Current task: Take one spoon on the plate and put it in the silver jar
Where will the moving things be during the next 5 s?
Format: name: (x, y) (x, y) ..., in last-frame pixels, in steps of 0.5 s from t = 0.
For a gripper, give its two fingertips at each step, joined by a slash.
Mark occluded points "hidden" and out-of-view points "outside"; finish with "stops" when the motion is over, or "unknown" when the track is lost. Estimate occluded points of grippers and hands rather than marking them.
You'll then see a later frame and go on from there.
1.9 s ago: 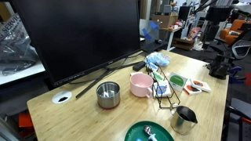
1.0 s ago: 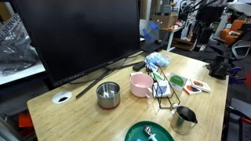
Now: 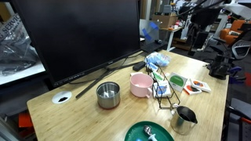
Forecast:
gripper: (186, 45)/(190, 55) (175, 65)/(175, 78) (175, 65)/(175, 78) (172, 75)/(171, 89) (160, 96)/(156, 111) (159, 98)/(153, 113) (160, 111)/(151, 126) (160, 112)/(151, 128) (161, 118)/(150, 133) (158, 128)/(143, 139) (161, 128)/(143, 136)

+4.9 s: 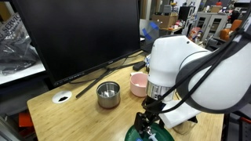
spoon with light blue handle: (154, 139) (154, 139) (154, 139) (154, 139) (153, 139) (151, 139) (154, 129) (158, 118) (167, 98) (176, 88) (184, 79)
gripper: (160, 127)/(142, 136) (161, 129)/(144, 136) (158, 132)/(146, 136) (155, 134)/(148, 137) (153, 135)/(146, 137) (149, 132)/(142, 136) (151, 119)/(144, 122) (156, 109)/(149, 111) (166, 90)/(159, 90) (183, 77)/(176, 76) (186, 74)/(179, 71)

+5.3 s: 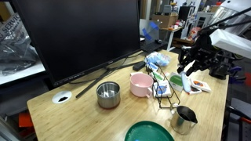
spoon with light blue handle: (184, 79) (185, 78) (186, 90) (183, 97) (182, 99) (183, 99) (182, 99) (179, 100) (179, 98) (179, 99) (180, 102)
gripper: (186, 74)/(178, 71) (187, 72)/(180, 69) (187, 85)/(180, 83) (184, 91)/(177, 90) (183, 91)/(176, 90) (184, 94)/(177, 92) (182, 93)/(175, 91) (179, 94)/(172, 93) (179, 92)/(173, 91) (180, 93)/(173, 92) (180, 97)/(173, 97)

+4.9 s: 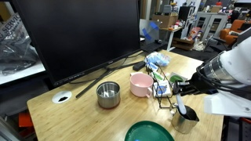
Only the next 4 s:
spoon with light blue handle: (180, 101) (180, 104) (181, 107) (182, 108) (186, 110) stops
gripper: (180, 95)/(173, 94) (181, 101)/(174, 101) (181, 101)/(174, 101) (181, 101)/(174, 101) (187, 100)/(170, 99) (188, 100)/(170, 98) (188, 99)/(170, 98) (187, 96)/(169, 93) (189, 81)/(172, 77)

